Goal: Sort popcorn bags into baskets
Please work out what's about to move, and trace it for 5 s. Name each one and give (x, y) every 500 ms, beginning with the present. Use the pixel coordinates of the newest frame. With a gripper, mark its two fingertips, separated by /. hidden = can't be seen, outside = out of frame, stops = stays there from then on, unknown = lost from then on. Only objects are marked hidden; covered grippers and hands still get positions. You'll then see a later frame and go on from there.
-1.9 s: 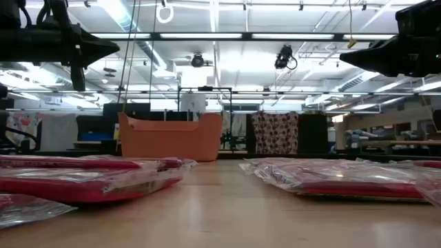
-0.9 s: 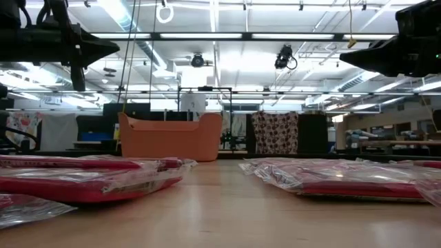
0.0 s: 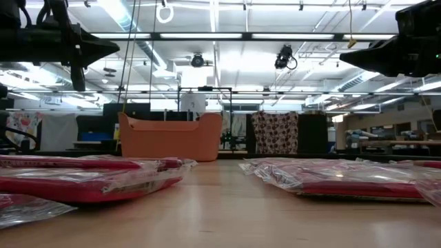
robot's left gripper: (119, 48)/(119, 47) (119, 45)/(119, 44) (113, 31)/(113, 30) (109, 34)/(109, 33) (115, 16)/(114, 11) (137, 5)/outside (146, 10)/outside (149, 3)/outside (153, 4)/outside outside outside
robot's right gripper: (342, 58)/(339, 58) (342, 58)/(339, 58) (343, 40)/(341, 41) (345, 51)/(345, 59) (355, 41)/(354, 48) (339, 32)/(339, 40) (314, 51)/(315, 57) (305, 76)/(305, 85) (309, 125)/(302, 128) (312, 159)/(296, 153) (308, 166)/(296, 160)

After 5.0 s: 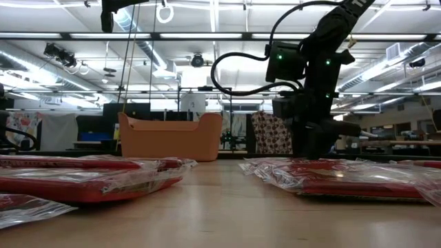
red wrapped popcorn bag: (295, 164) (285, 145) (274, 125) (203, 58) (188, 76) (194, 86) (198, 88) (189, 96) (183, 130) hidden hidden
robot's left gripper: outside outside outside outside outside outside outside outside outside (139, 27)/(139, 14) (116, 96)/(115, 86)
robot's right gripper: (308, 166)/(296, 160) (301, 163)/(300, 163) (276, 118)/(275, 118) (197, 35)/(197, 37) (184, 69)/(184, 70) (193, 82)/(194, 83) (194, 67)/(194, 68) (188, 95)/(189, 95) (184, 97)/(189, 99) (209, 63)/(213, 67) (238, 37)/(241, 40)

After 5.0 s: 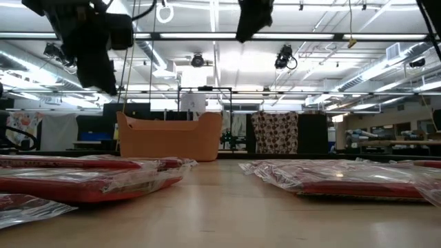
red wrapped popcorn bag: (139, 164) (139, 164) (139, 164) (140, 161) (139, 147) (152, 105) (174, 87) (176, 112) hidden hidden hidden
robot's left gripper: (116, 96)/(115, 86) (101, 141)/(94, 141) (110, 150)/(98, 158) (106, 164)/(94, 173) (94, 160)/(92, 161) (128, 83)/(127, 83) (153, 77)/(153, 77) (162, 111)/(162, 113) (171, 84)/(171, 74) (113, 64)/(103, 44) (53, 118)/(5, 120)
robot's right gripper: (238, 37)/(241, 40) (247, 17)/(250, 22) (249, 15)/(251, 20) (248, 15)/(251, 20) (250, 15)/(252, 20) (251, 16)/(253, 20) (252, 11)/(255, 15) (249, 9)/(252, 13) (248, 8)/(251, 13) (260, 6)/(261, 9) outside/(268, 1)

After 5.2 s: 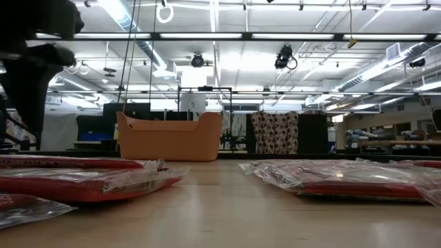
red wrapped popcorn bag: (74, 163) (74, 163) (78, 151) (110, 111) (161, 78) (183, 104) hidden hidden hidden hidden hidden
red wrapped popcorn bag: (81, 184) (81, 184) (81, 184) (81, 184) (81, 184) (81, 184) (81, 184) (81, 184) (81, 184) (81, 184) (77, 173)
robot's left gripper: (34, 133)/outside (21, 156)/outside outside (53, 98)/(53, 98) (131, 72)/(131, 72) (155, 107)/(155, 107) (165, 111)/(166, 110) (138, 71)/(130, 53) (68, 63)/(12, 21) (59, 122)/outside (64, 169)/outside
robot's right gripper: outside/(268, 1) outside/(268, 1) outside outside outside outside stops

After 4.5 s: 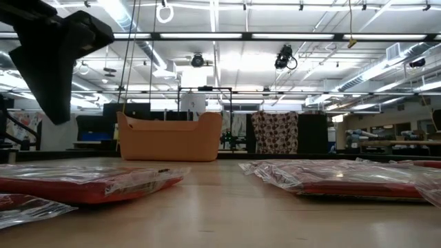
red wrapped popcorn bag: (81, 184) (77, 173) (73, 161) (69, 150) (120, 106) (159, 93) hidden hidden hidden hidden hidden
red wrapped popcorn bag: (14, 209) (16, 208) (17, 207) (19, 205) (19, 205) (19, 205) (19, 205) (19, 205) (19, 205) (19, 205) (39, 193)
robot's left gripper: (59, 122)/outside (64, 169)/outside (55, 196)/(17, 213) (74, 146)/(72, 147) (141, 78)/(141, 78) (175, 85)/(175, 85) (182, 120)/(182, 121) (183, 101)/(182, 97) (68, 45)/(37, 14) outside outside

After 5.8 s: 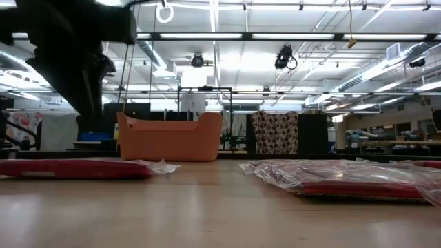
red wrapped popcorn bag: (80, 169) (76, 166) (70, 162) (65, 158) (127, 89) (161, 90) (166, 118) hidden hidden hidden hidden
robot's left gripper: (97, 119)/(89, 119) (98, 135)/(73, 128) (55, 171)/(29, 178) (44, 161)/(42, 161) (126, 73)/(125, 74) (160, 86)/(160, 86) (165, 117)/(165, 117) (169, 109)/(169, 110) (163, 74)/(162, 66) (158, 38)/(157, 28) (155, 26)/(155, 14)
robot's right gripper: outside outside outside outside outside outside outside outside (271, 4)/(273, 17) (289, 56)/(288, 68) (306, 136)/(301, 141)

